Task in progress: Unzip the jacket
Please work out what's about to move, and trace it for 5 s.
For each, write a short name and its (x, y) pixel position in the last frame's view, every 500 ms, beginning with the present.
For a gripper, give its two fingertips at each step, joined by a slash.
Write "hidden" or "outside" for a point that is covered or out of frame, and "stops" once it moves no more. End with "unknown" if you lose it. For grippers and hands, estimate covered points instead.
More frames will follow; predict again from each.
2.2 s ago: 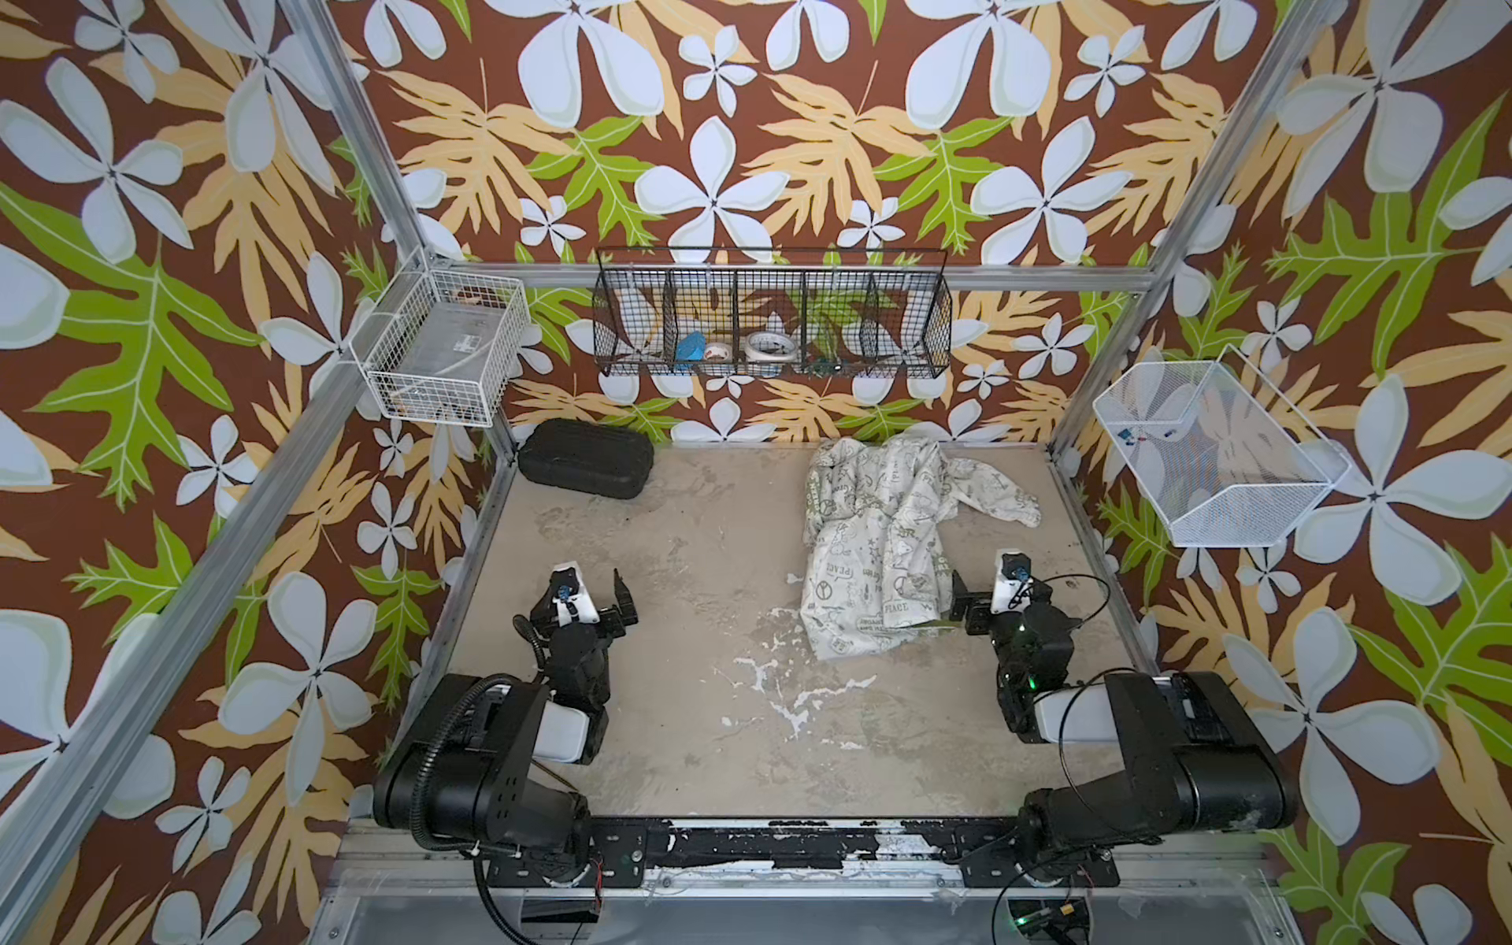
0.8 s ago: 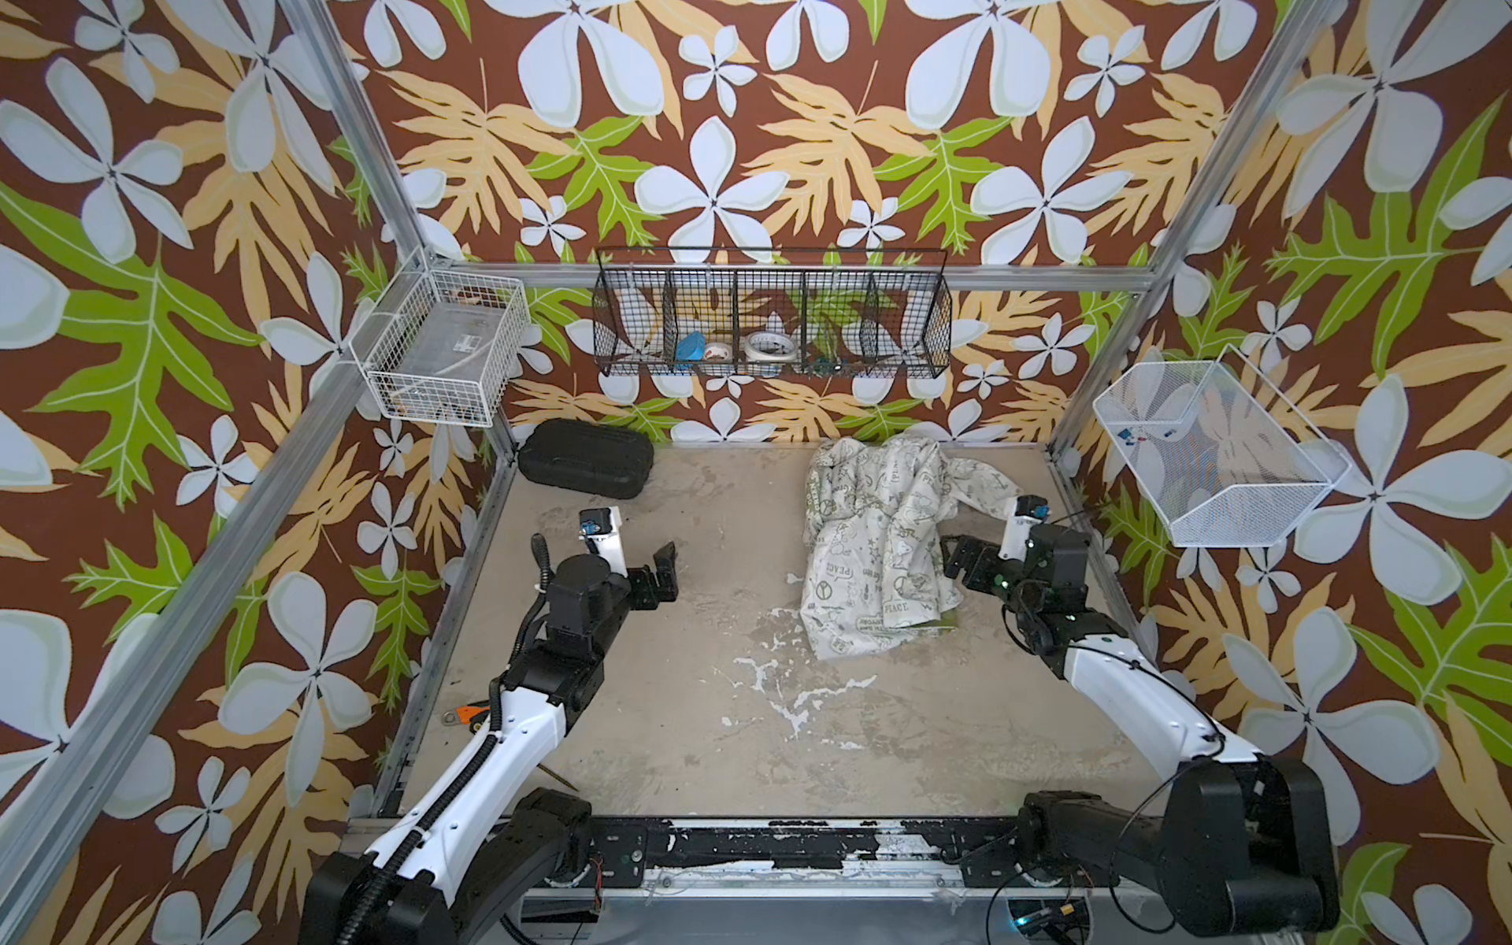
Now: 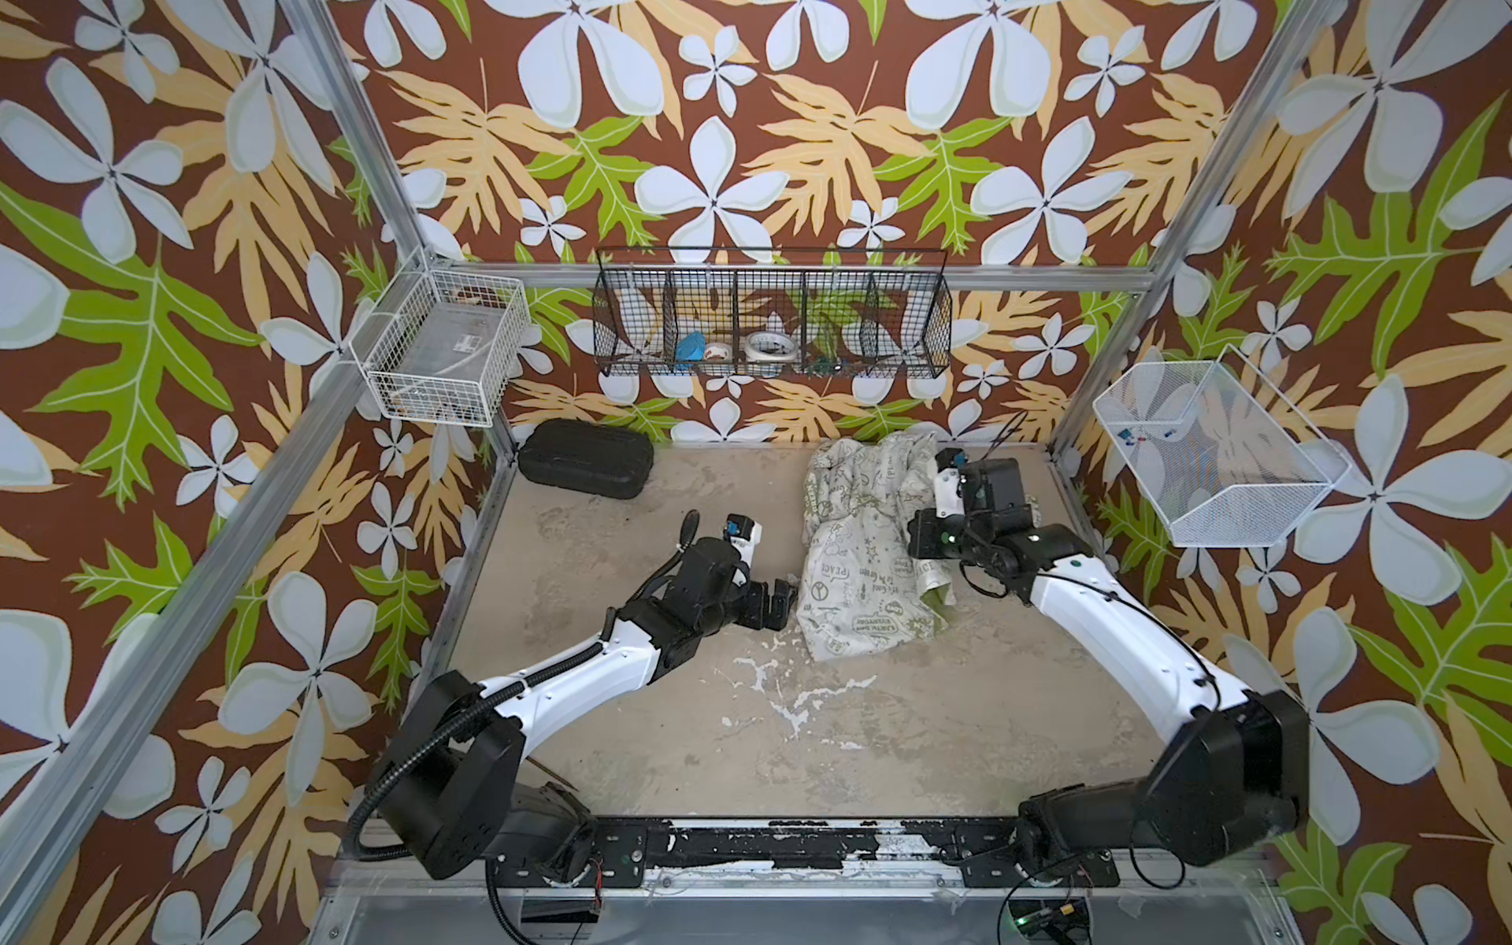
white hooded jacket with green print: (874, 543) (877, 563) (865, 577) (848, 584) (885, 571) (837, 594) (820, 598) (812, 596) (819, 530) (926, 499) (939, 557)
robot's left gripper: (744, 579)/(797, 592) (792, 608)/(842, 627) (831, 605)/(882, 652) (872, 593)/(931, 637) (854, 557)/(859, 559) (744, 537)/(747, 538) (739, 549)/(741, 549) (734, 553)/(736, 554) (681, 499)/(683, 499) (873, 430)/(876, 432) (780, 451)/(783, 452)
robot's right gripper: (908, 527)/(909, 527) (962, 524)/(963, 524) (920, 521)/(921, 521) (880, 530)/(881, 530) (938, 486)/(966, 499) (966, 570)/(997, 606) (972, 594)/(1015, 630) (987, 620)/(1018, 646) (1007, 402)/(1009, 404) (1370, 285)/(1372, 288) (1324, 264)/(1324, 268)

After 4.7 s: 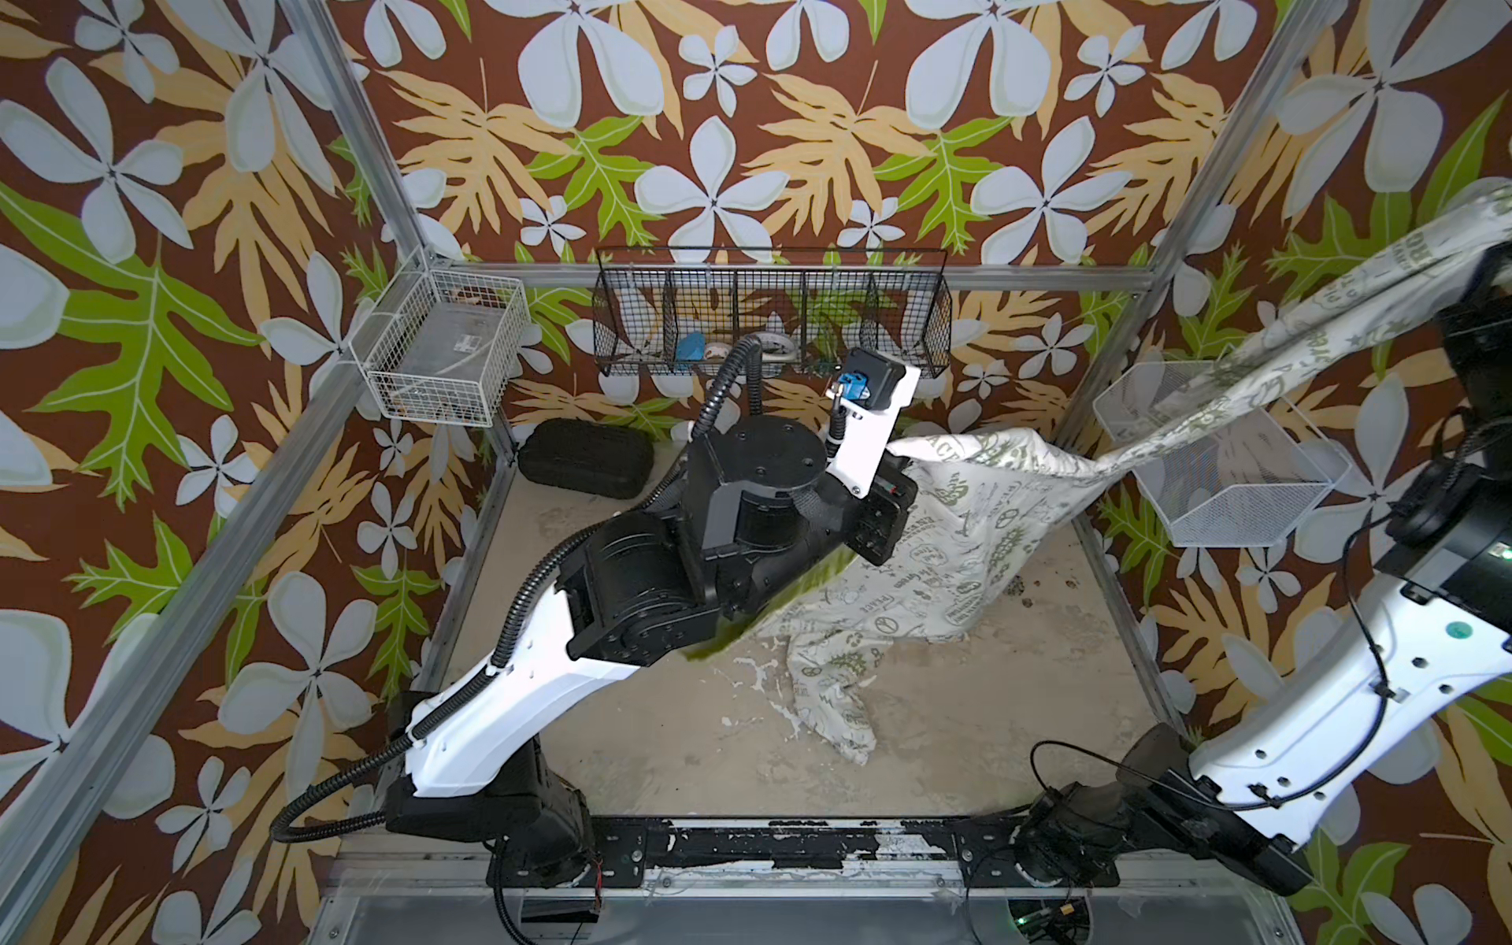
white hooded jacket with green print: (992, 508) (903, 590) (814, 671) (749, 636) (631, 484) (661, 555) (692, 588) (713, 615) (725, 631) stops
robot's left gripper: (914, 448)/(917, 450) (706, 513)/(709, 513) (641, 599)/(643, 599) (606, 514)/(607, 513) (494, 346)/(496, 345) (638, 600)/(640, 600) (725, 693)/(726, 693) (770, 659)/(829, 696) (645, 545)/(707, 547) (569, 573)/(624, 550) (572, 573)/(617, 547)
robot's right gripper: (1503, 248)/(1505, 252) (1069, 302)/(1071, 304) (822, 465)/(825, 465) (807, 386)/(809, 387) (856, 287)/(857, 288) (971, 524)/(973, 525) (1024, 531)/(1026, 532) (1050, 537)/(1085, 565) (907, 502)/(955, 517) (820, 554)/(852, 554) (904, 596)/(908, 598)

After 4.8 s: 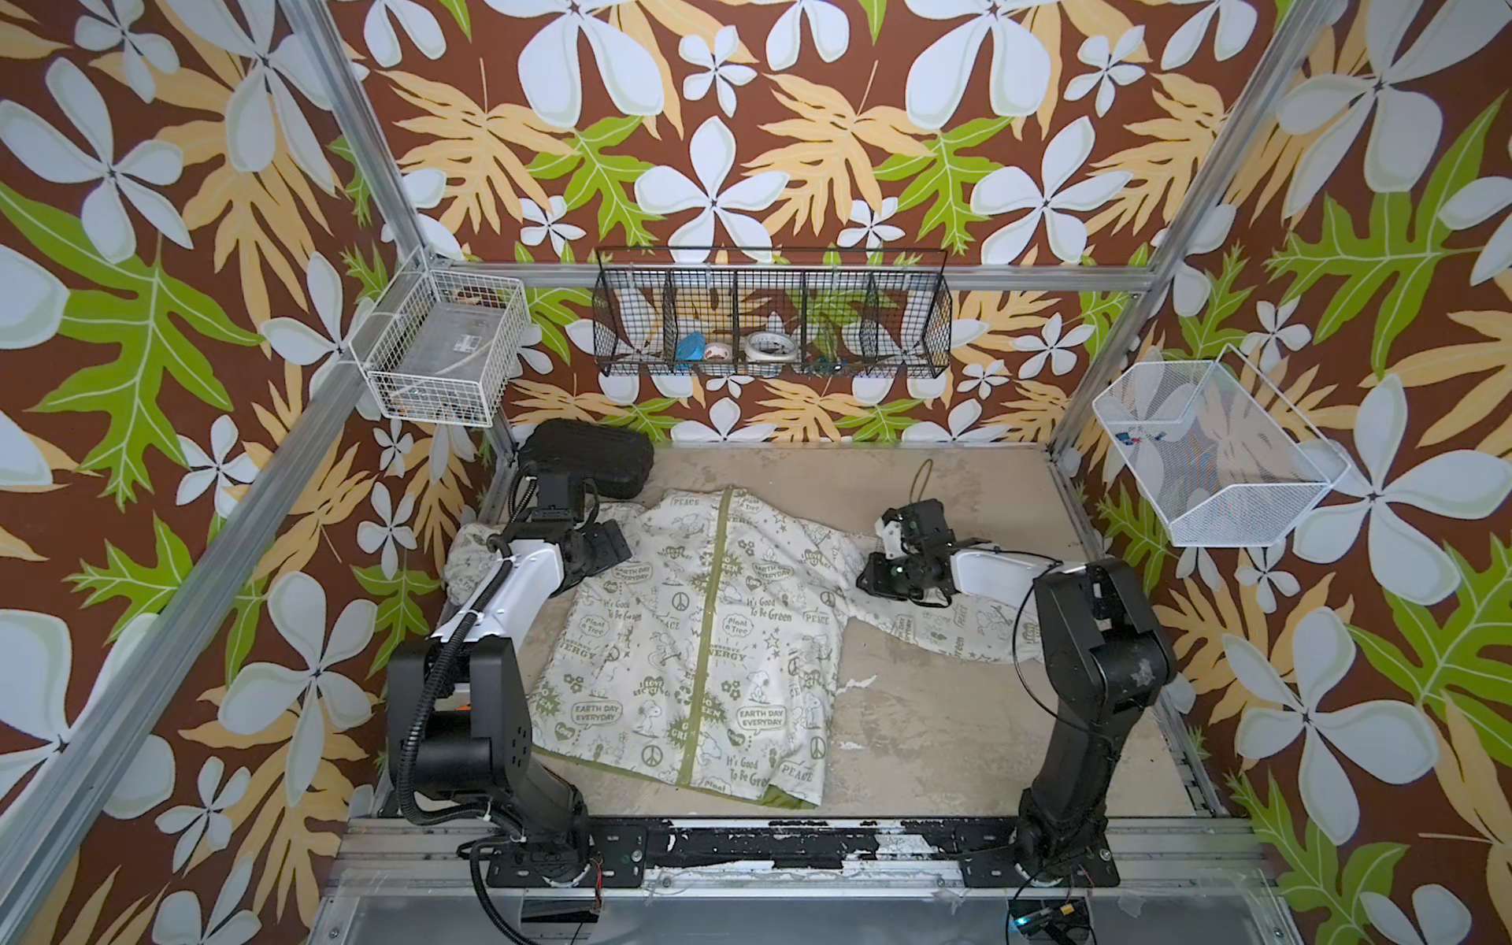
white hooded jacket with green print: (721, 631) (754, 635) (788, 640) (805, 645) (797, 652) (794, 694) (793, 721) (791, 719) (790, 712) stops
robot's left gripper: (569, 576)/(619, 550) (584, 571)/(624, 546) (607, 585)/(637, 564) (604, 560)/(618, 552) (576, 513)/(610, 493) (574, 551)/(612, 529) (627, 545)/(665, 531) (643, 559)/(697, 552) (635, 525)/(692, 522) (648, 538)/(704, 539) (733, 552)/(783, 572)
robot's right gripper: (861, 591)/(871, 593) (937, 572)/(961, 588) (856, 499)/(901, 503) (836, 516)/(869, 513) (826, 518)/(827, 518) (817, 739)/(846, 722) (807, 575)/(852, 571) (823, 610)/(833, 610) (748, 553)/(749, 553) (765, 590)/(798, 579) (846, 598)/(875, 603)

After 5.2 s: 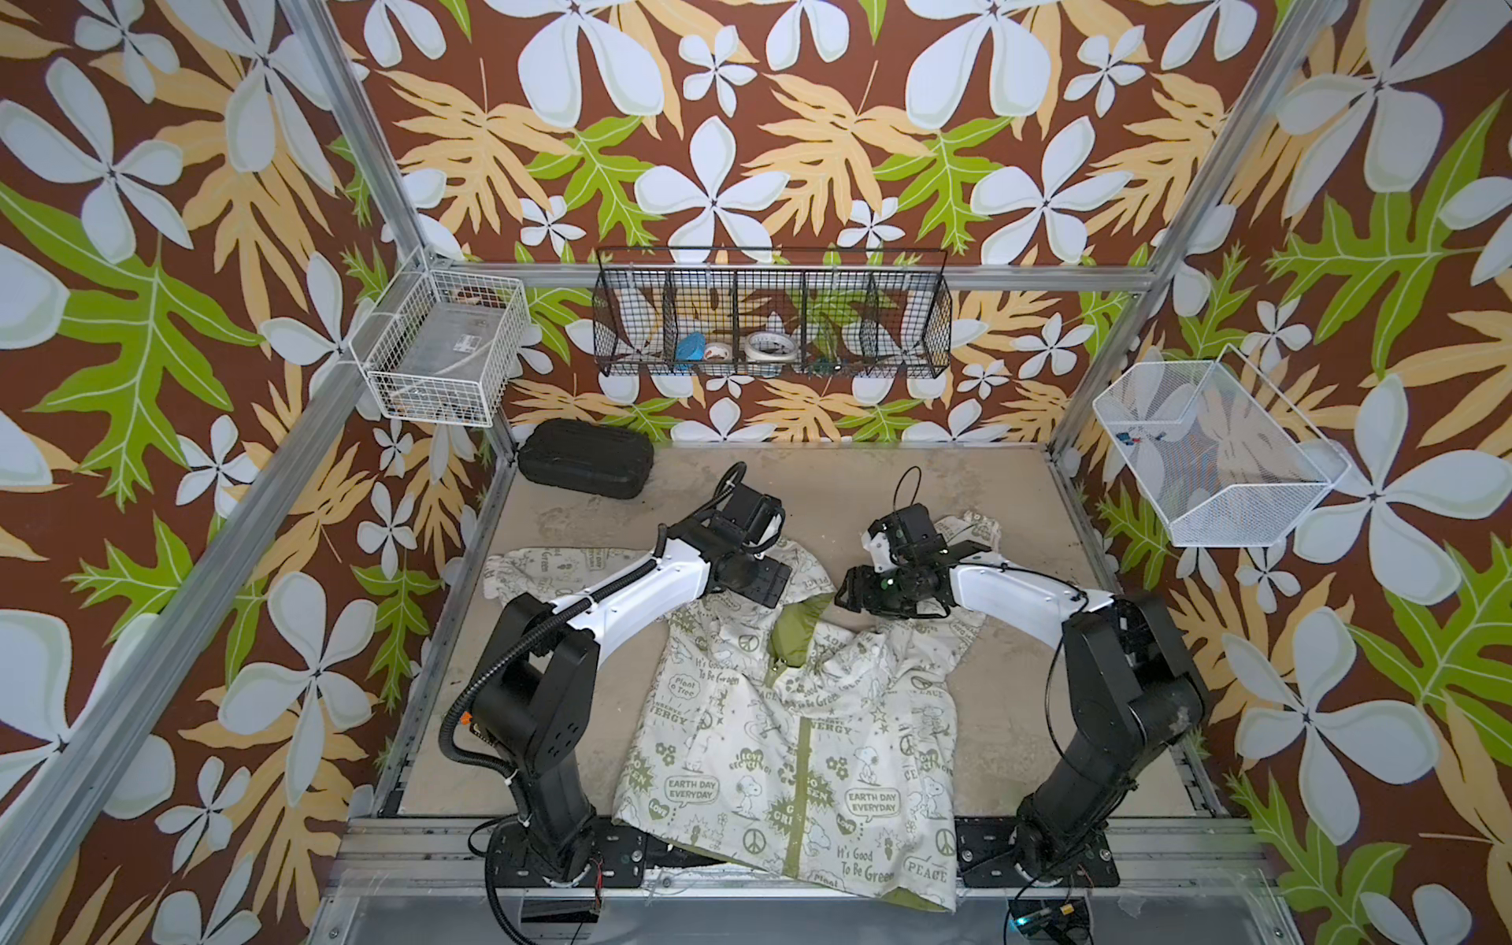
robot's left gripper: (737, 568)/(781, 588) (701, 542)/(722, 545) (720, 526)/(772, 555) (720, 526)/(776, 545) (722, 555)/(773, 574) (732, 555)/(769, 565) (734, 547)/(783, 562) (744, 567)/(774, 579) (747, 559)/(750, 560) (736, 557)/(737, 558) (732, 547)/(733, 547)
robot's right gripper: (836, 601)/(865, 606) (803, 566)/(812, 567) (795, 503)/(796, 503) (806, 487)/(807, 487) (807, 491)/(808, 490) (805, 494)/(806, 494) (804, 497)/(804, 497) (806, 491)/(807, 491) (810, 524)/(839, 522) (824, 591)/(856, 591) (807, 605)/(836, 605)

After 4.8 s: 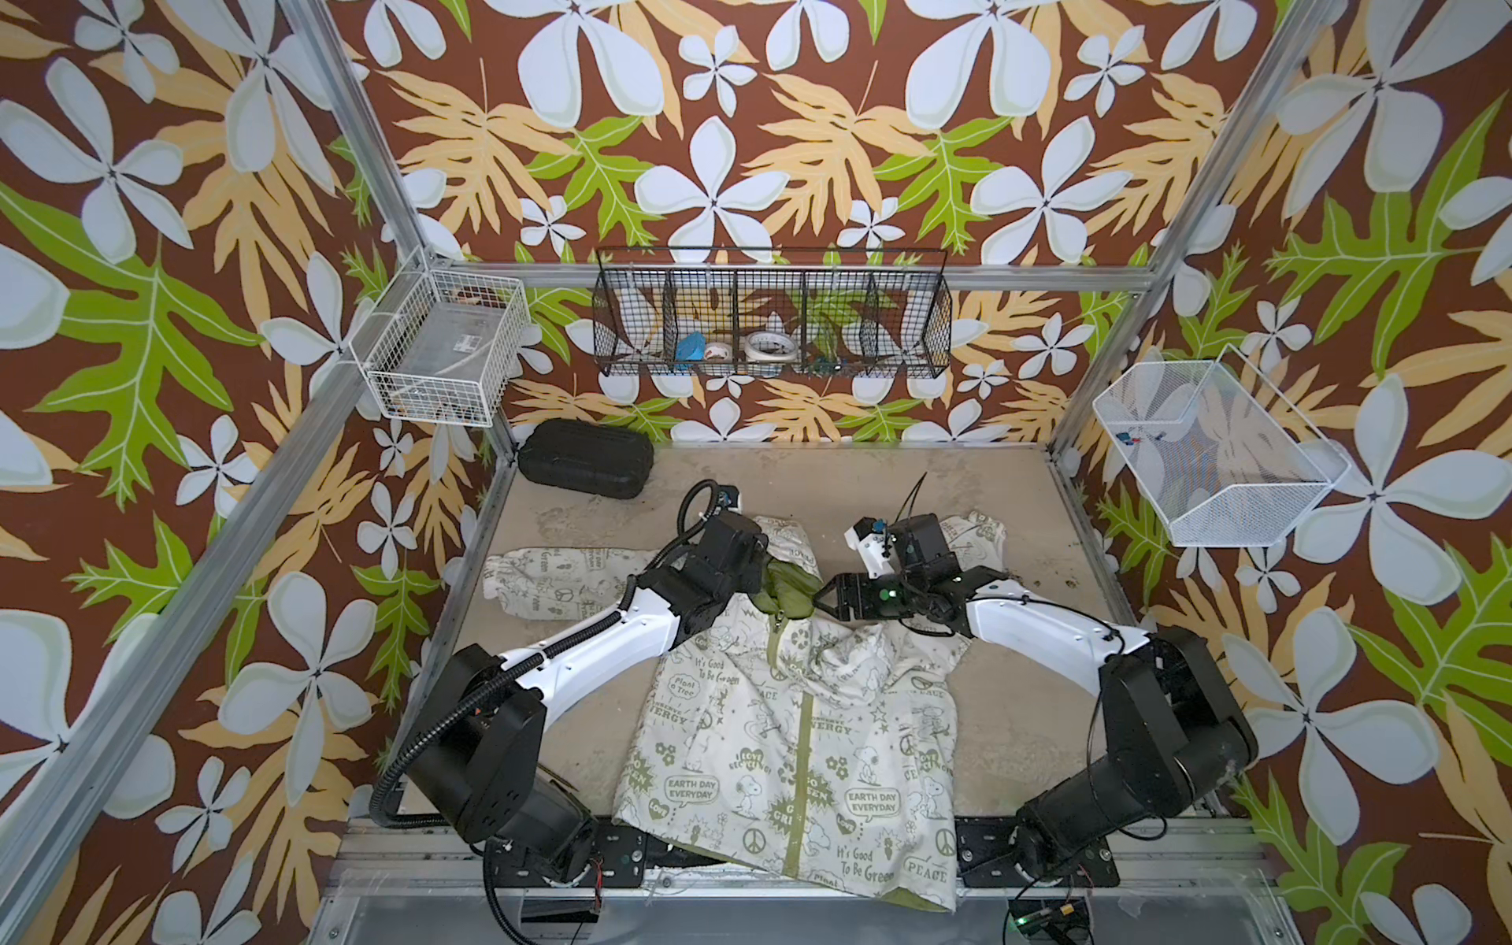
white hooded jacket with green print: (784, 699) (784, 699) (784, 698) (786, 684) (787, 673) (787, 674) (787, 678) (787, 676) (787, 676) (796, 669) (801, 671)
robot's left gripper: (737, 550)/(738, 550) (723, 550)/(725, 550) (719, 551)/(720, 551) (733, 519)/(734, 519) (732, 482)/(777, 481) (706, 513)/(757, 521) (731, 526)/(776, 536) (747, 538)/(790, 555) (716, 512)/(765, 527) (733, 531)/(774, 536) (816, 523)/(845, 529)
robot's right gripper: (814, 601)/(844, 601) (786, 579)/(809, 581) (779, 583)/(799, 584) (839, 483)/(841, 482) (915, 478)/(932, 479) (925, 551)/(949, 564) (924, 536)/(946, 550) (877, 520)/(904, 528) (944, 548)/(958, 557) (1010, 580)/(1017, 588) (1051, 602)/(1064, 619)

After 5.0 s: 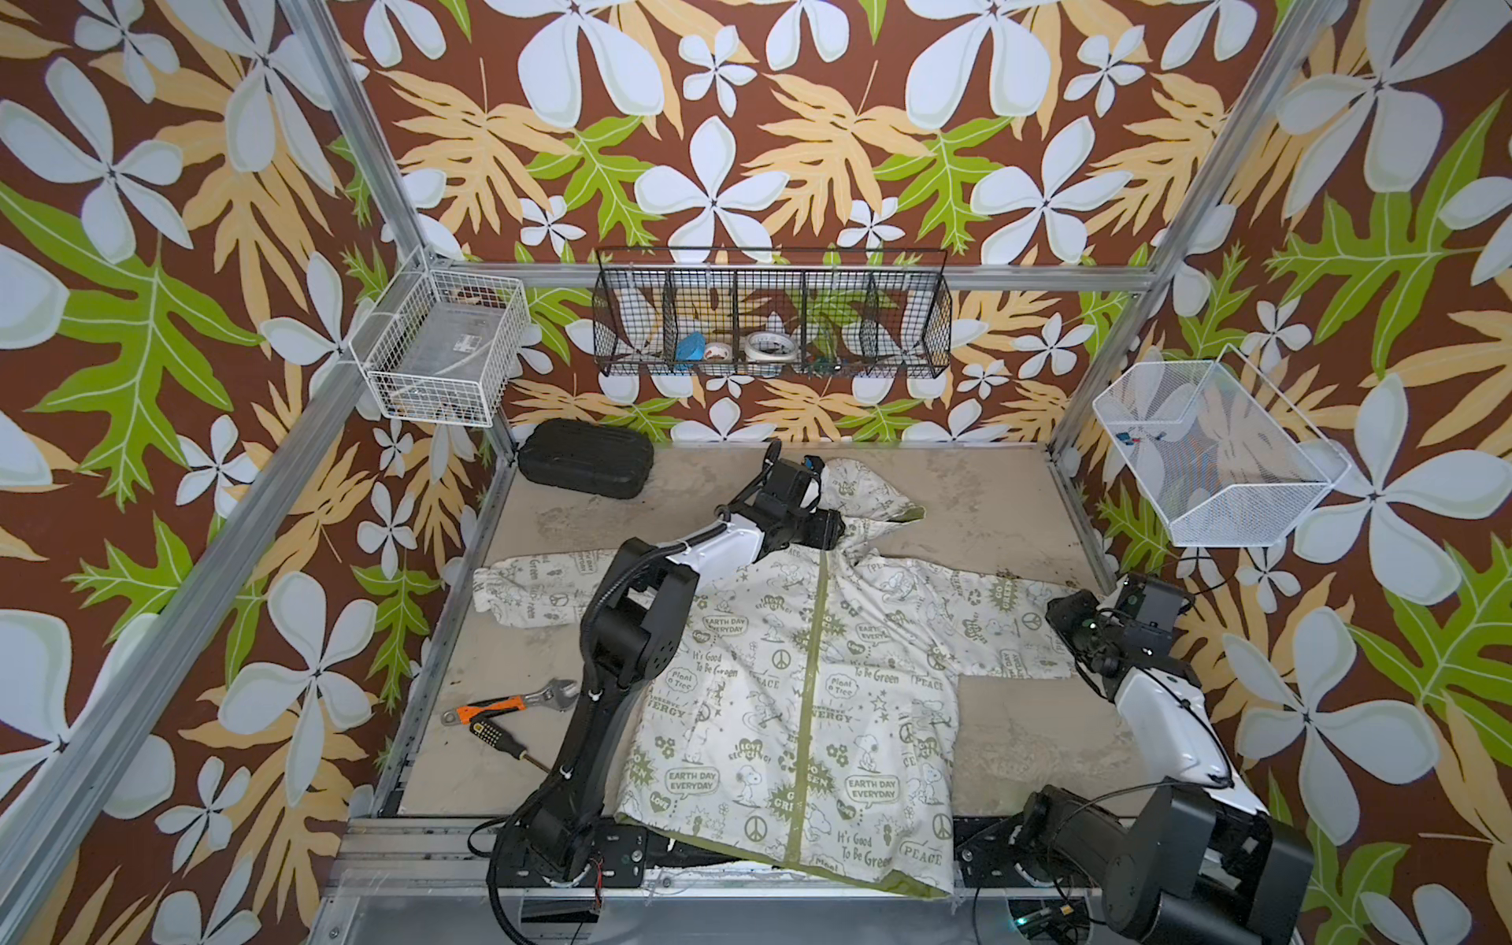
robot's left gripper: (816, 523)/(845, 529) (798, 488)/(835, 490) (697, 485)/(749, 487) (655, 520)/(710, 516) (577, 593)/(621, 558) (560, 630)/(590, 596) (566, 586)/(569, 582) (586, 551)/(624, 529) (730, 482)/(773, 491) (774, 486)/(802, 508) (797, 484)/(815, 510)
robot's right gripper: (1051, 602)/(1064, 619) (951, 547)/(967, 559) (906, 564)/(916, 570) (975, 565)/(987, 575) (868, 547)/(899, 551) (840, 571)/(867, 572) (848, 577)/(875, 578) (843, 567)/(874, 571) (850, 508)/(877, 512) (843, 517)/(866, 517) (855, 501)/(876, 491)

